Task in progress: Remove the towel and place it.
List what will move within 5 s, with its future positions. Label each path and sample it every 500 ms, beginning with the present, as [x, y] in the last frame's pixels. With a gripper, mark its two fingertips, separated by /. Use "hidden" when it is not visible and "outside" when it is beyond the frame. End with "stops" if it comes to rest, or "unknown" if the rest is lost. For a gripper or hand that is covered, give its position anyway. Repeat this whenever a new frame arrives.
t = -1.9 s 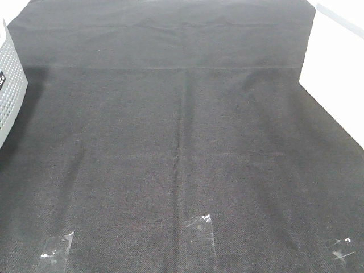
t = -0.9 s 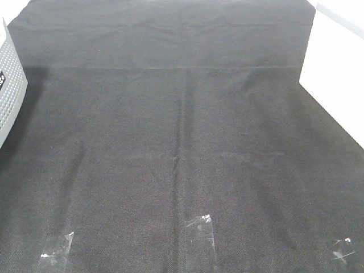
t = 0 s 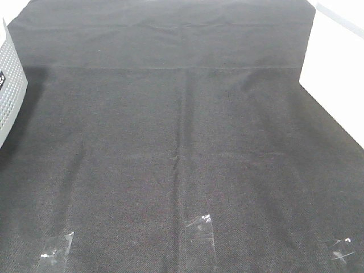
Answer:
blue towel: hidden hidden hidden [9, 11] [26, 20] [72, 41] [89, 47] [98, 49] [107, 52] stops
right gripper: outside outside outside outside outside [317, 163]/[351, 109] [276, 138]/[298, 97] [227, 116]/[236, 88] [190, 126]/[190, 103] [165, 121]/[157, 109] [154, 122]/[147, 112]

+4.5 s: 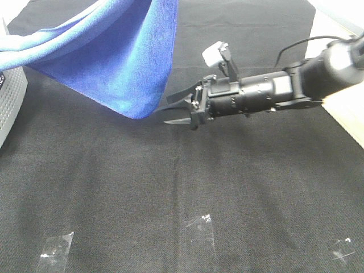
blue towel: [107, 52] [107, 53] [107, 54] [107, 55] [105, 62] [106, 69] [119, 73] [136, 65] [153, 58] [158, 52] [150, 46]
right gripper: [164, 121]/[155, 109] [154, 122]/[146, 112] [144, 123]/[138, 114] [135, 123]/[130, 116] [141, 121]/[138, 115] [157, 115]/[154, 109] [202, 97]/[199, 92] outside outside outside outside

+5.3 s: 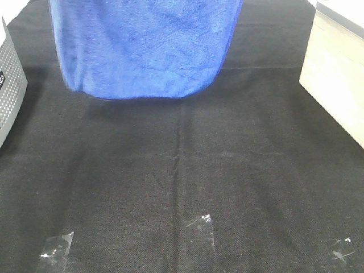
blue towel: [145, 43] [143, 47] [141, 52] [141, 56] [160, 45] [178, 35] [193, 44] [200, 49] [200, 72] [195, 97] [191, 123]

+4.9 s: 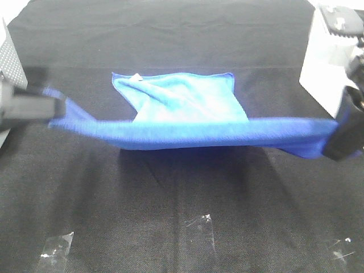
blue towel: [191, 119] [190, 145] [188, 174] [189, 193] [192, 195] [192, 196] [191, 197] stops
left gripper: [64, 106]/[63, 110] [51, 154]/[50, 160] [49, 207]/[48, 212] [50, 271]/[49, 272] outside outside outside outside outside outside [69, 263]/[68, 270]
right gripper: [330, 156]/[324, 151] [363, 173]/[361, 169] outside outside outside outside outside outside outside outside outside

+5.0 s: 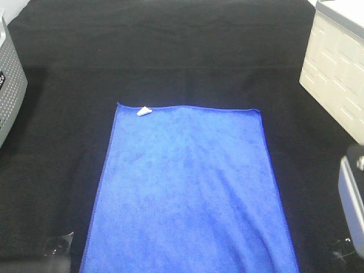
left gripper: [69, 263]/[68, 270] outside outside outside outside outside outside outside outside [96, 102]/[100, 93] [101, 107]/[105, 98]
right gripper: outside outside outside outside outside outside outside outside outside [281, 91]/[257, 92] [278, 101]/[255, 102]

